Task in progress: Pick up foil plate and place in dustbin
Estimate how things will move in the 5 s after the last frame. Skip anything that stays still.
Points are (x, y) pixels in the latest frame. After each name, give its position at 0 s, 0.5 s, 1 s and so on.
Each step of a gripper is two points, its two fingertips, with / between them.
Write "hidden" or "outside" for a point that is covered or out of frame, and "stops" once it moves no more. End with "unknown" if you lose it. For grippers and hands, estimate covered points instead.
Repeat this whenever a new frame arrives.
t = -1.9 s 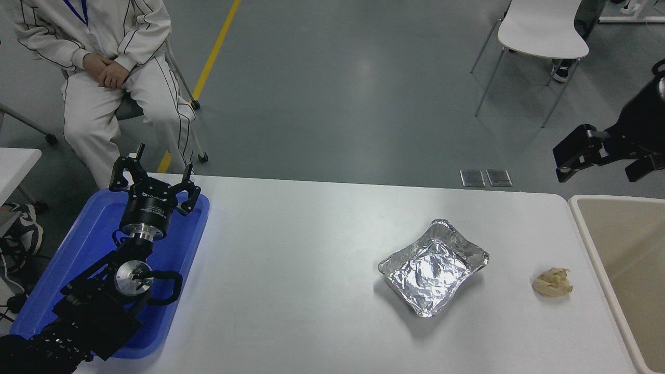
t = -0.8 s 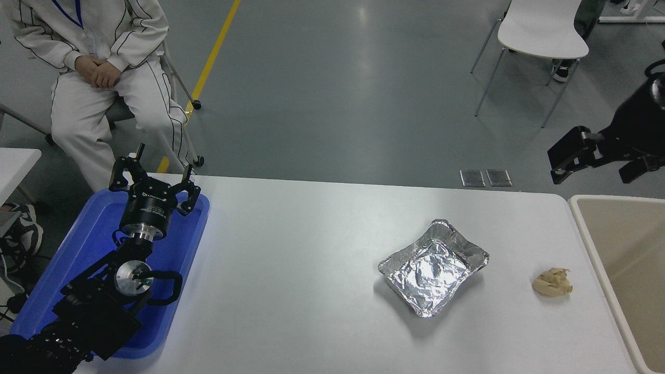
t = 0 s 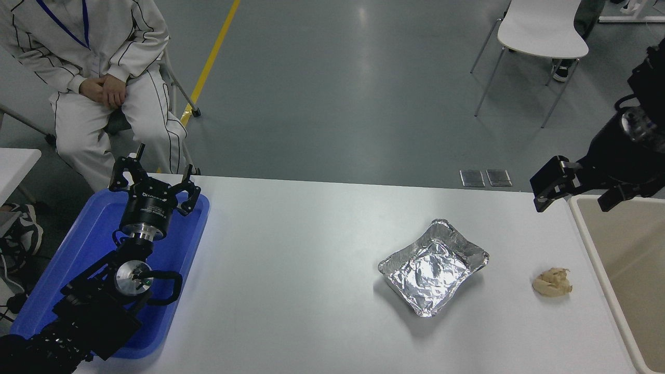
crumpled foil plate: (433, 267) (433, 267) (433, 267) (433, 267) (433, 267) (433, 267) (433, 267) (429, 265) (418, 268) (431, 269) (480, 241)
robot's right gripper: (544, 203)/(605, 204) (528, 211)/(586, 212) (510, 227)/(562, 238) (483, 256)/(525, 277) (468, 270)/(505, 295) (453, 269)/(486, 295) (447, 265)/(470, 284) (448, 279)/(454, 285) (441, 292)/(441, 292) (459, 291)/(459, 291) (510, 257)/(510, 257)

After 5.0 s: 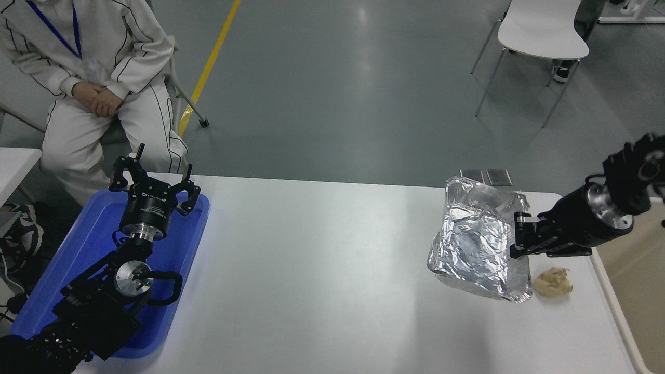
crumpled foil plate: (481, 240) (512, 205) (529, 185) (547, 187) (616, 187) (651, 220) (657, 245) (655, 258) (651, 274) (641, 298) hidden
robot's right gripper: (512, 256)/(512, 256) (552, 213)/(552, 213) (568, 195)/(568, 195) (587, 199)/(587, 199) outside outside outside outside outside outside outside

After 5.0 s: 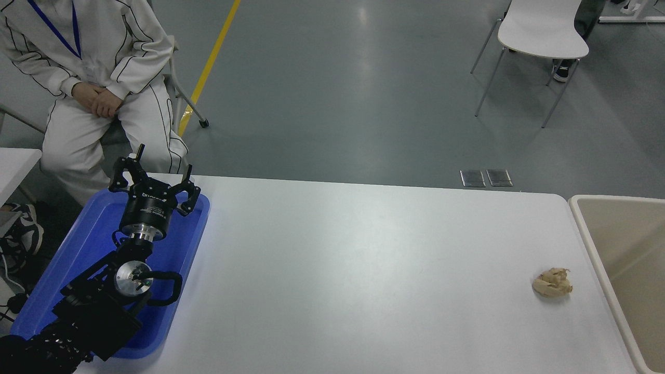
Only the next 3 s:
robot's right gripper: outside outside outside (636, 274)/outside (612, 271)/outside (569, 249)/(633, 250) (559, 238)/(623, 236)

